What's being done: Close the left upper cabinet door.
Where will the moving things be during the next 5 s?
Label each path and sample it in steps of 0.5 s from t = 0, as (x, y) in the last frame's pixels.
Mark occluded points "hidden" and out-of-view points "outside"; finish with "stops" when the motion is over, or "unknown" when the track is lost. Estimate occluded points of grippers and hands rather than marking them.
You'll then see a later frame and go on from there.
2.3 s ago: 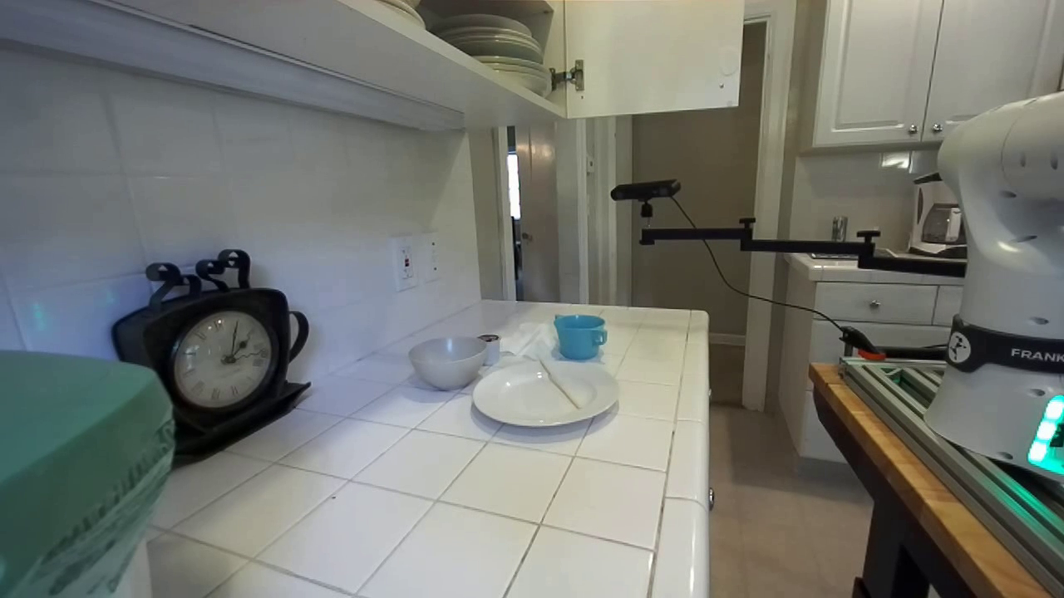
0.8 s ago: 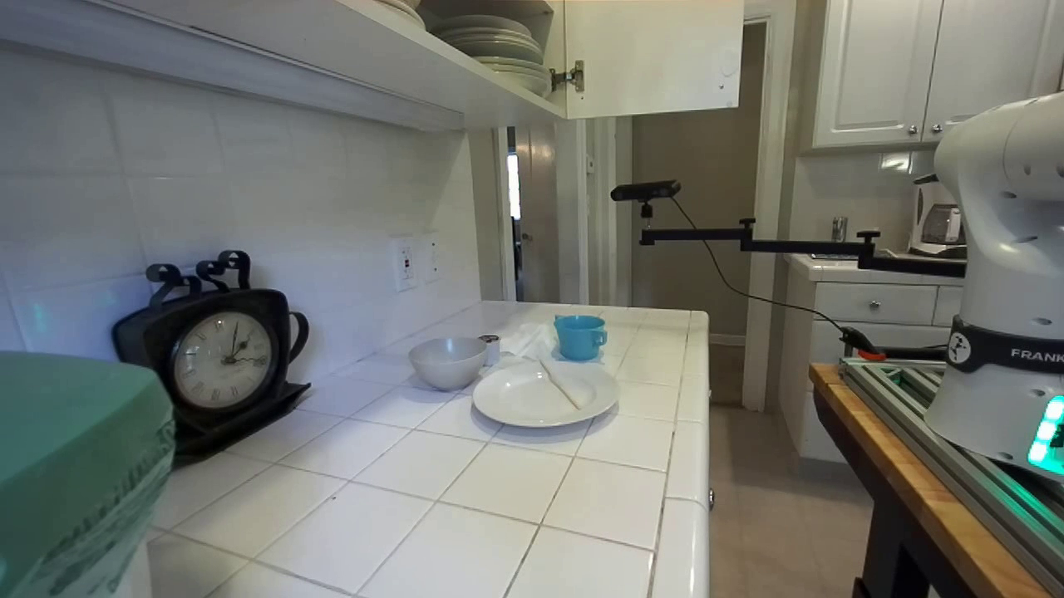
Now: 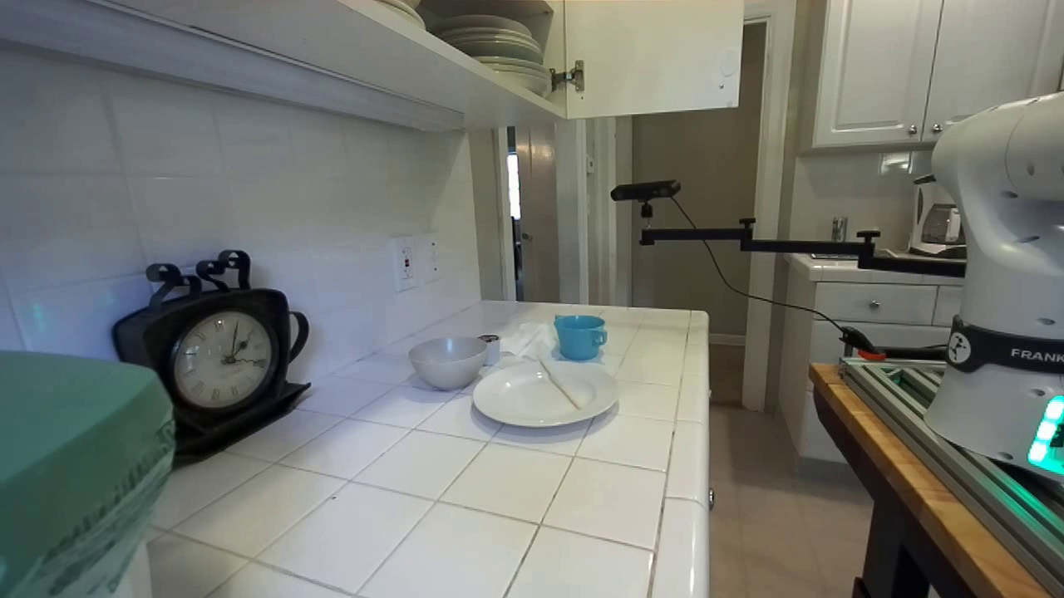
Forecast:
white cabinet door with knob: hidden hidden hidden hidden hidden hidden (632, 3) (616, 6) (590, 10) (568, 14) (545, 18)

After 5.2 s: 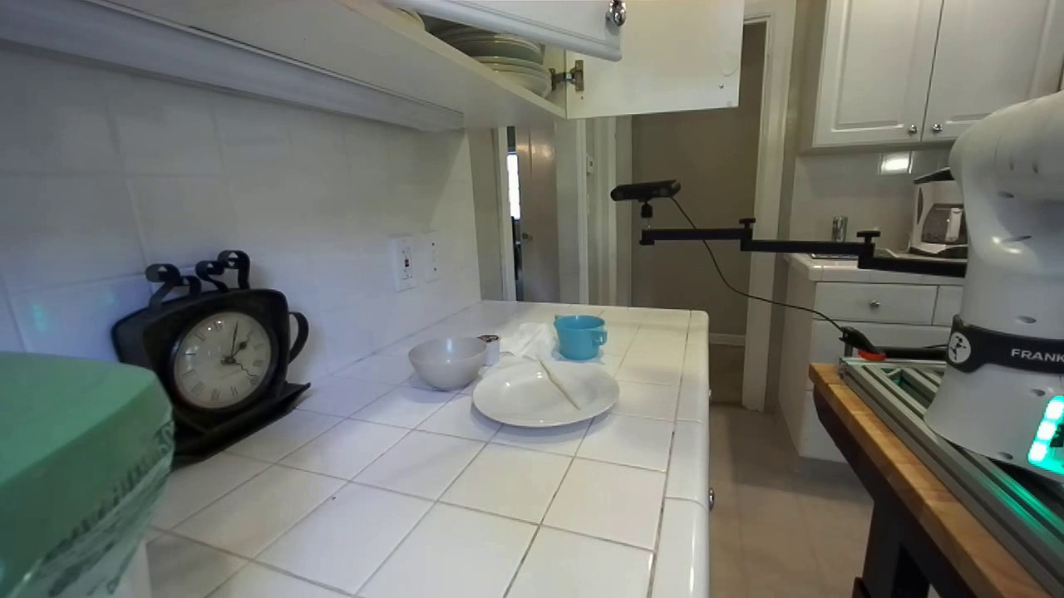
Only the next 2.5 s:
white cabinet door with knob: (535, 20) (509, 23) (462, 27) stops

